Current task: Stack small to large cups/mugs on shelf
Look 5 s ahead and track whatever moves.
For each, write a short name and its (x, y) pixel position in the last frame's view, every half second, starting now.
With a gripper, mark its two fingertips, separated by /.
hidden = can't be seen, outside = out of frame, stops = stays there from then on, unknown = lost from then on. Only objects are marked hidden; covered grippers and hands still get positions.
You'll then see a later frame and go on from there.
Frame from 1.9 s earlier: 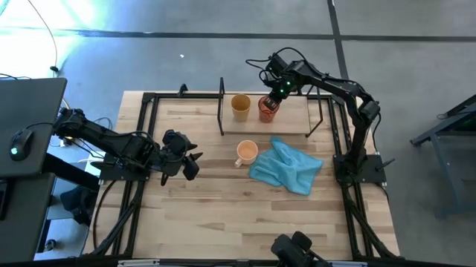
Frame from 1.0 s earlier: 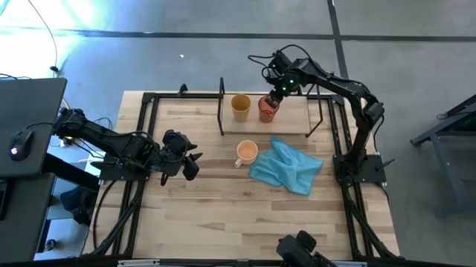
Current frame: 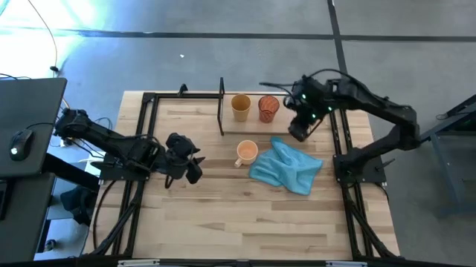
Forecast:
robot's left gripper: (201, 150)/(205, 157) (214, 163)/(218, 170) (222, 160)/(227, 166) (226, 155)/(231, 160) (239, 159)/(243, 165) (248, 165)/(252, 171) (251, 169)/(253, 175) (238, 168)/(238, 176) (230, 155)/(231, 164) (227, 152)/(228, 161) (226, 153)/(228, 161)
robot's right gripper: (288, 129)/(290, 125) (291, 150)/(293, 145) (288, 156)/(291, 151) (284, 165)/(286, 160) (283, 163)/(286, 158) (289, 161)/(292, 156) (288, 166)/(292, 162) (269, 173)/(273, 169) (267, 164)/(270, 160) (260, 167)/(263, 163) (258, 164)/(261, 160)

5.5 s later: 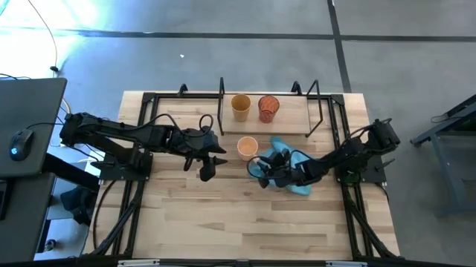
white mug with orange interior: (248, 149) (247, 149) (247, 149) (246, 149) (249, 150) (260, 149) (271, 148) (280, 142) (284, 140) (288, 135) (290, 133)
robot's right gripper: (256, 163)/(259, 159) (255, 159)/(258, 156) (255, 159)/(256, 157) (255, 158)/(256, 158) (255, 160)/(255, 159) (266, 162)/(266, 162) (276, 161)/(276, 161) (285, 155)/(285, 155) (289, 153)/(289, 153) (291, 147)/(291, 147) (292, 145)/(293, 145)

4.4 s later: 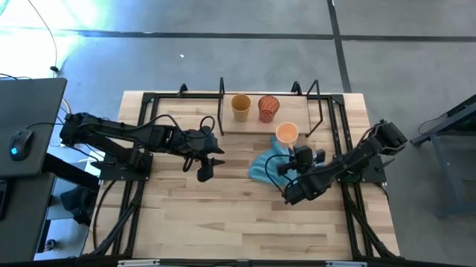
white mug with orange interior: (287, 136) (289, 133) (291, 129) (293, 125) (295, 122) (296, 120) (295, 119) (294, 119) (294, 117) (295, 115) (296, 112)
robot's right gripper: (291, 148)/(291, 148) (292, 146)/(292, 146) (295, 140)/(295, 140) (294, 140)/(295, 140) (296, 134)/(296, 134) (296, 131)/(297, 131) (294, 131)/(294, 131) (294, 131)/(294, 131) (292, 128)/(292, 128) stops

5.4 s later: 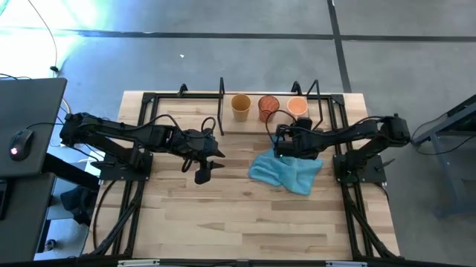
robot's left gripper: (225, 157)/(225, 166) (225, 157)/(225, 166) (225, 157)/(225, 166) (225, 157)/(225, 166) (225, 158)/(225, 166) (226, 157)/(226, 166) (228, 156)/(228, 165) (238, 155)/(237, 165) (240, 145)/(240, 155) (232, 129)/(233, 140) (208, 104)/(211, 116)
robot's right gripper: (294, 121)/(294, 121) (291, 122)/(292, 122) (291, 122)/(291, 122) (289, 122)/(293, 123) (290, 121)/(293, 121) (289, 121)/(293, 122) (282, 149)/(285, 148) (282, 167)/(284, 163) (297, 159)/(297, 154) (324, 135)/(324, 130) (344, 118)/(345, 113)

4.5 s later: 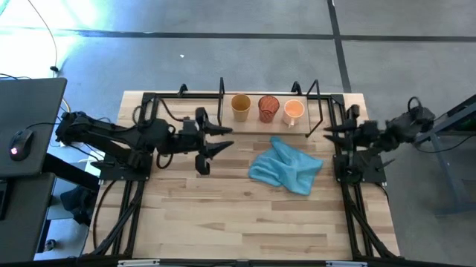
robot's left gripper: (233, 130)/(234, 141) (209, 105)/(212, 117) (191, 99)/(196, 109) (175, 101)/(179, 110) (166, 104)/(169, 112) (152, 99)/(157, 106) (146, 98)/(151, 104) (139, 94)/(145, 100) (160, 111)/(163, 118) (168, 120)/(170, 126) (175, 137)/(174, 145)
robot's right gripper: (322, 136)/(322, 131) (343, 119)/(343, 114) (347, 114)/(348, 109) (348, 112)/(349, 107) (349, 109)/(350, 105) (349, 108)/(350, 103) stops

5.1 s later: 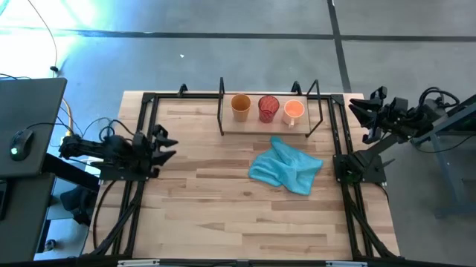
robot's left gripper: (178, 142)/(176, 150) (186, 155)/(183, 164) (188, 158)/(185, 165) (184, 167)/(180, 175) (187, 158)/(186, 167) (187, 156)/(186, 165) (187, 160)/(185, 169) (187, 160)/(185, 169) (187, 165)/(184, 174) (185, 169)/(181, 177) (186, 162)/(182, 170)
robot's right gripper: (349, 105)/(350, 101) (347, 107)/(348, 103) (344, 109)/(345, 105) (342, 112)/(343, 108) (342, 112)/(342, 108) (341, 113)/(341, 110) (340, 115)/(340, 111) (338, 123)/(338, 119) (335, 126)/(335, 122) stops

